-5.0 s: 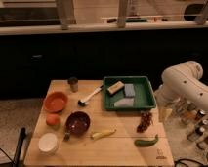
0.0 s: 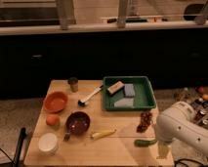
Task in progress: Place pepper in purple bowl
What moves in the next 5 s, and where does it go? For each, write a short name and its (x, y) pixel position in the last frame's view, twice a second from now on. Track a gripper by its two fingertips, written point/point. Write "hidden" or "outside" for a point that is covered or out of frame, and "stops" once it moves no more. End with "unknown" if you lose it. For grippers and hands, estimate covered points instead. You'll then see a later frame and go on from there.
green pepper: (146, 142) (146, 142) (146, 142) (146, 142) (146, 142) (146, 142) (146, 142) (146, 142) (147, 144) (147, 147) (148, 148)
robot's right gripper: (163, 156)/(154, 129) (164, 157)/(156, 130) (165, 157)/(157, 131) (166, 157)/(158, 131) (166, 158)/(158, 132) (168, 158)/(159, 133) (166, 160)/(157, 134) (162, 161)/(150, 136) (157, 160)/(146, 138) (152, 152)/(149, 146) (152, 149)/(151, 148)

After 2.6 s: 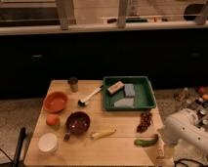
green pepper: (146, 142) (146, 142) (146, 142) (147, 144) (148, 147) (147, 147) (143, 144) (139, 142) (134, 139) (130, 136) (126, 133)
robot's right gripper: (168, 159)/(159, 134) (165, 160)/(155, 134) (160, 161)/(148, 136) (155, 158)/(146, 140) (152, 151)/(150, 147) (152, 149)/(151, 147) (151, 146)/(151, 145) (149, 143)/(148, 142) (146, 139)/(145, 138) (141, 134)/(140, 132) (135, 131)/(134, 129)

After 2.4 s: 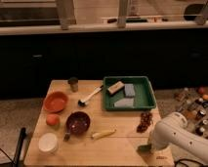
green pepper: (148, 148) (144, 145) (139, 142) (135, 139) (131, 137) (126, 134) (122, 131) (118, 129) (113, 126) (109, 123) (105, 121)
robot's right gripper: (152, 149)/(151, 148) (152, 147)/(151, 145) (150, 144)/(149, 143) (146, 140)/(145, 139) (142, 135)/(141, 133) (136, 131)/(135, 129) (130, 128)/(129, 127) (124, 126)/(123, 125) (119, 125)/(118, 124) (113, 123)/(112, 122) (107, 121)/(106, 120)

